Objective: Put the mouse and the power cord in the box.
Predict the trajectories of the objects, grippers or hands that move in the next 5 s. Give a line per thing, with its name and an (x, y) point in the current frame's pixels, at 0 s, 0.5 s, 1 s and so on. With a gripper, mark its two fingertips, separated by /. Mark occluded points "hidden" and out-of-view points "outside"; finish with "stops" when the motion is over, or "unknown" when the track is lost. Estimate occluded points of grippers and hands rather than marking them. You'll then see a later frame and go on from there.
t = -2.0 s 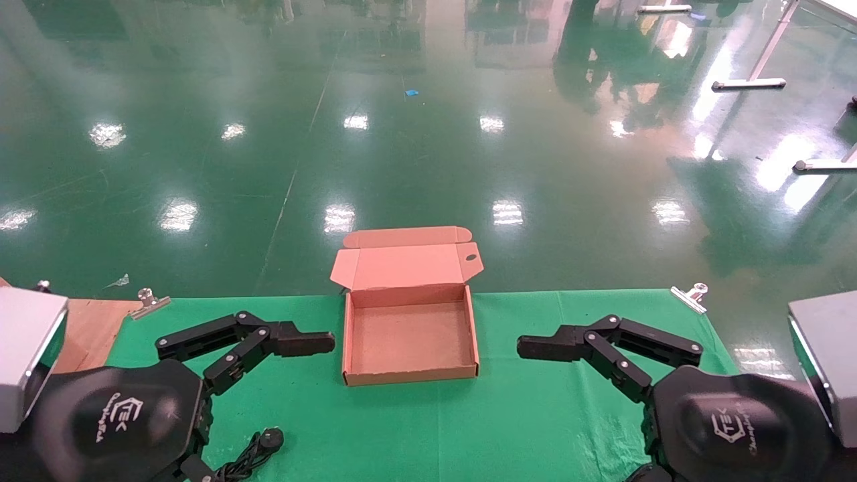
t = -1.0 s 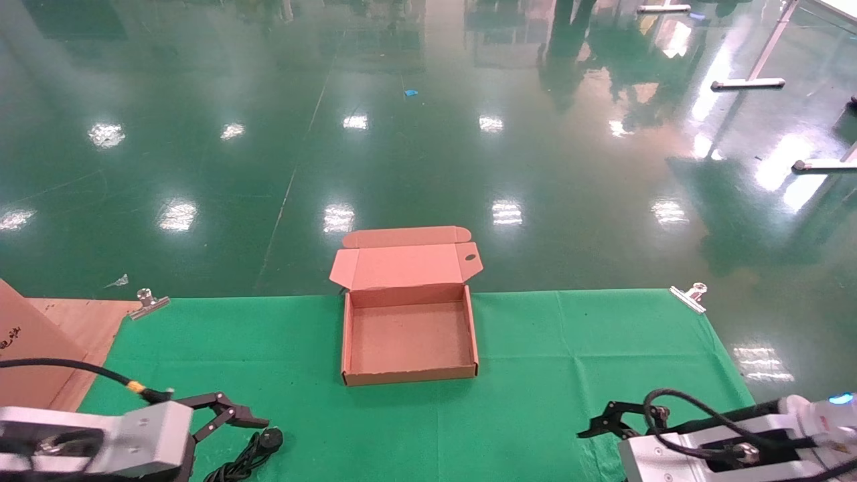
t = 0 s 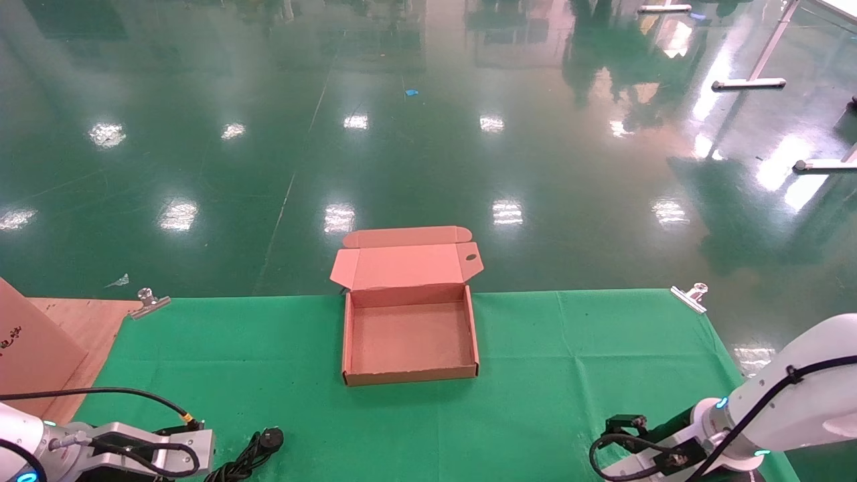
black coiled power cord: (237, 467) (237, 467) (237, 467) (237, 473) (230, 471) (217, 451) (228, 353) (287, 224) (316, 225) (356, 198) (399, 254)
black wired mouse: hidden hidden hidden hidden hidden (708, 470) (572, 349) (514, 281) (497, 262) (501, 264) (558, 325)
robot's left gripper: outside/(210, 459) outside/(218, 459) outside/(217, 457) outside/(218, 473) outside (212, 453)/(216, 437) (235, 354)/(239, 339) (282, 246)/(287, 232) (323, 232)/(328, 219) (367, 206)/(368, 194) (401, 278)/(402, 267)
robot's right gripper: outside/(610, 463) outside/(605, 464) outside/(607, 466) outside outside (615, 455)/(612, 450) (580, 348)/(578, 343) (494, 254)/(492, 250) (474, 239)/(473, 235) (503, 253)/(501, 248) (527, 287)/(526, 282)

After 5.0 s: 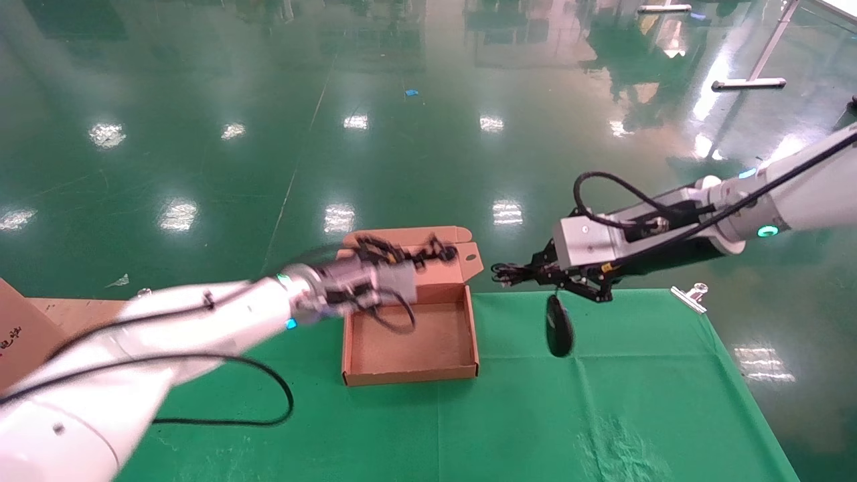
black coiled power cord: (399, 254) (400, 304) (400, 318) (400, 322) (400, 322) stops
black wired mouse: (558, 325) (554, 337) (525, 336) (490, 340) (453, 346) (416, 351) (411, 352) (414, 352) (421, 352) (433, 352) (433, 351)
robot's left gripper: (401, 278)/(402, 267) (393, 309)/(395, 299) (394, 310)/(397, 293) (373, 310)/(369, 282) (285, 311)/(275, 269) (218, 336)/(203, 278) stops
robot's right gripper: (527, 287)/(526, 282) (532, 306)/(531, 302) (521, 313)/(519, 309) (476, 291)/(475, 286) (409, 281)/(407, 277) (374, 325)/(373, 321) (408, 347)/(407, 344) (423, 355)/(422, 352) (436, 330)/(435, 327) (449, 336)/(447, 329) (446, 340)/(442, 320)

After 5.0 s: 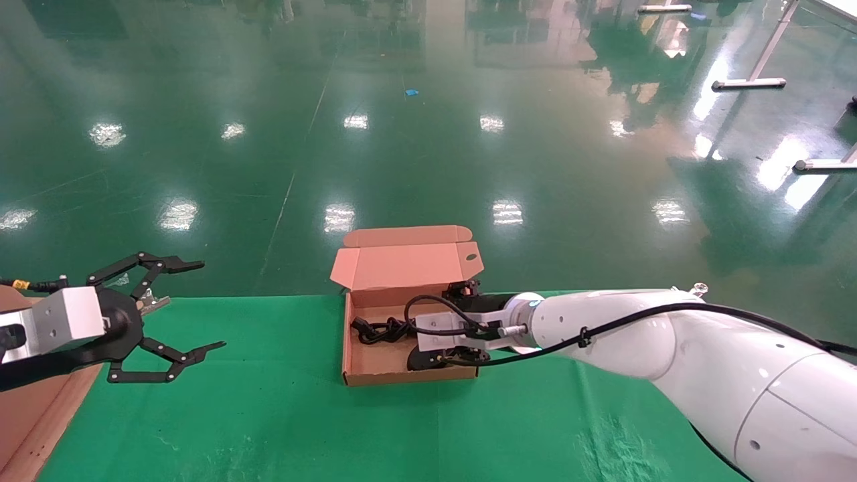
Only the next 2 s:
robot's left gripper: (215, 338)/(200, 277) (237, 337)/(221, 273) (269, 344)/(253, 274) (293, 369)/(281, 288) (311, 432)/(308, 327)
robot's right gripper: (446, 341)/(442, 319) (442, 375)/(441, 332) (420, 418)/(433, 364) (419, 423)/(439, 362) (461, 440)/(477, 356)

